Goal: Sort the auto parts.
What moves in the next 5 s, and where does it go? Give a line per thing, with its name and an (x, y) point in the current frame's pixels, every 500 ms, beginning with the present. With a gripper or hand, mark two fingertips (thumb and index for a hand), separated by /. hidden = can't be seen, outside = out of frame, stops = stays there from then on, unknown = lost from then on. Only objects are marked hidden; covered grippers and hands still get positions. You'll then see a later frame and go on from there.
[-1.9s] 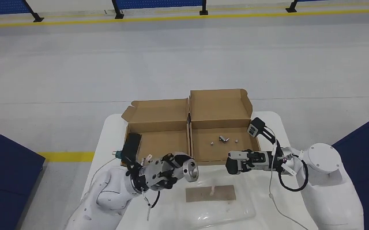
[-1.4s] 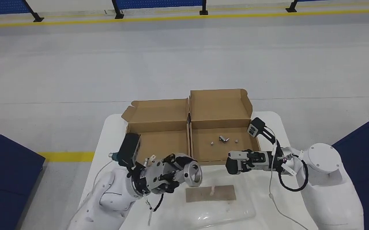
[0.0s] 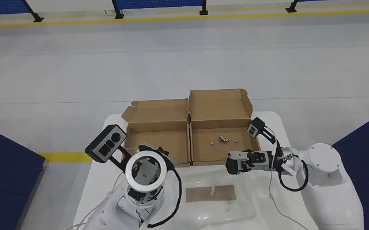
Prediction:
silver metal ring: (146, 171) (165, 173) (188, 181) (174, 178) (166, 174) (159, 170) (164, 165) (177, 161) (187, 156) (189, 146) (188, 138)
robot's left gripper: (160, 156)/(158, 159) (185, 159)/(184, 161) (203, 167)/(202, 169) (188, 157)/(186, 160) (211, 163)/(210, 165) (178, 153)/(176, 156) (185, 152)/(183, 155) (186, 151)/(185, 154) (197, 144)/(197, 145) (192, 145)/(191, 146) (187, 133)/(187, 133)

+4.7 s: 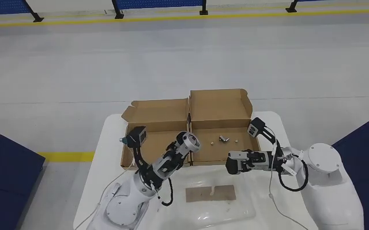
silver metal ring: (191, 141) (185, 136) (181, 137) (177, 138) (174, 139) (165, 139) (162, 142) hidden hidden hidden hidden
robot's left gripper: (195, 137)/(195, 138) (186, 133)/(187, 133) (178, 142)/(178, 142) (174, 141)/(175, 141) (169, 139)/(169, 139) (159, 141)/(160, 141) (156, 145)/(156, 145) (154, 143)/(155, 143) (154, 145)/(155, 145) (158, 147)/(158, 146) (158, 148)/(159, 148)

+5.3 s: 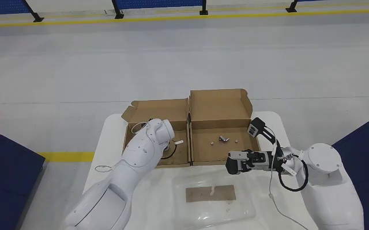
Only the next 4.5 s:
robot's left gripper: (159, 149)/(160, 148) (159, 149)/(161, 149) (155, 150)/(166, 144) (150, 143)/(175, 131) (147, 141)/(173, 129) (162, 142)/(182, 123) (164, 162)/(175, 138) (165, 170)/(171, 147) stops

